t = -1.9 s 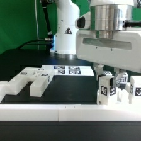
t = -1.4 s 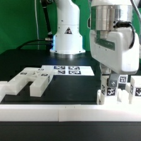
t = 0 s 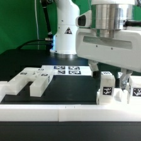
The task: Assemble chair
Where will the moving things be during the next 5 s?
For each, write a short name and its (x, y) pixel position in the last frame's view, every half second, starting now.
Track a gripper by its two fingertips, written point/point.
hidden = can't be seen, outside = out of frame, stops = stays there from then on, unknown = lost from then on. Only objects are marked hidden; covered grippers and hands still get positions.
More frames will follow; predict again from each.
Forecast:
white chair seat with attached leg: (122, 99) (122, 99) (122, 99) (122, 99) (122, 99) (122, 99) (122, 99) (122, 99) (120, 99) (118, 98) (117, 98)
gripper: (98, 79)/(118, 86) (89, 79)/(114, 84) (87, 81)/(115, 83) (90, 80)/(118, 82) (88, 80)/(117, 82) (89, 78)/(115, 78) (87, 82)/(114, 83) (88, 90)/(113, 91) (86, 98)/(111, 100) (90, 100)/(105, 101) (91, 100)/(104, 101)

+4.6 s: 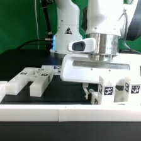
white chair leg: (107, 91) (107, 91) (99, 76) (98, 77) (93, 80) (83, 86) (72, 93) (74, 92) stops
white chair seat with attached leg: (117, 98) (117, 98) (111, 84) (110, 80) (106, 79) (98, 81) (87, 82) (88, 81) stops
gripper: (90, 100)/(105, 101) (91, 100)/(103, 101) (85, 87)/(97, 87) (85, 86)/(98, 87) (83, 72)/(95, 73) (76, 64)/(87, 66) (69, 65)/(85, 69) (65, 66)/(87, 72) (58, 73)/(80, 78) (56, 76)/(79, 82) (56, 73)/(81, 77)

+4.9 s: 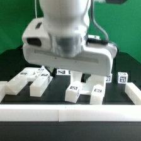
white chair leg: (74, 92) (74, 92) (74, 92) (74, 92) (74, 92) (74, 92) (74, 92) (74, 92) (77, 92) (78, 92) (79, 92)
white chair seat with attached leg: (88, 81) (88, 81) (88, 81) (88, 81) (88, 81) (88, 81) (88, 81) (89, 81) (93, 81) (96, 81) (96, 81)
gripper: (56, 76)/(81, 81) (44, 67)/(69, 69) (42, 67)/(67, 69) (28, 73)/(51, 73) (25, 73)/(49, 74) (22, 75)/(45, 76) (25, 76)/(47, 77) (28, 80)/(50, 81) (33, 81)/(54, 82) (30, 81)/(52, 82) (26, 81)/(48, 82)

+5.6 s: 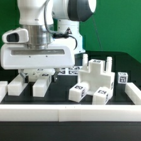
white chair backrest: (32, 80) (32, 80) (32, 80) (32, 80) (31, 80) (29, 76) (33, 64) (37, 61) (45, 56) (53, 50) (63, 46)
gripper: (28, 82)/(50, 81) (29, 83)/(51, 83) (30, 87)/(52, 87) (30, 87)/(51, 88) (35, 87)/(44, 88) (34, 85)/(43, 85) (38, 71)/(48, 71) (42, 68)/(52, 68) (44, 63)/(54, 63) (61, 51)/(71, 51) (62, 52)/(71, 52)

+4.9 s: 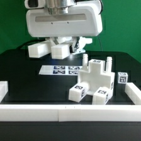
white chair backrest: (60, 46) (74, 46) (89, 45) (95, 48) (97, 49) (97, 50) (97, 49) (98, 50) (98, 52) (97, 55) (96, 57)
gripper: (61, 52)/(71, 52) (72, 51)/(80, 52) (90, 52)/(100, 53) (95, 54)/(105, 55) (100, 56)/(111, 56) (100, 56)/(111, 56) (100, 55)/(111, 56) (101, 56)/(112, 56) (101, 59)/(112, 60) (100, 61)/(111, 62) (100, 63)/(110, 64)

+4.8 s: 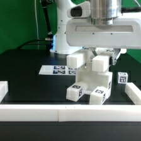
white chair leg: (76, 91) (76, 92) (77, 85) (78, 84) (78, 84) (78, 84) (78, 85) (78, 88) (78, 90) stops
white chair seat with attached leg: (94, 81) (94, 82) (97, 78) (97, 77) (97, 77) (97, 77) (97, 77) (96, 79) (95, 80) stops
white chair backrest: (96, 57) (96, 57) (98, 63) (100, 63) (100, 63) (100, 63) (99, 63) (98, 64) (97, 65) stops
gripper: (100, 63)/(110, 64) (99, 64)/(110, 64) (95, 63)/(115, 65) (92, 63)/(116, 65) (94, 52)/(118, 52) (89, 50)/(112, 51) (86, 52)/(108, 53) (83, 56)/(106, 58) (84, 61)/(107, 63) (84, 63)/(108, 65) (86, 56)/(111, 57)

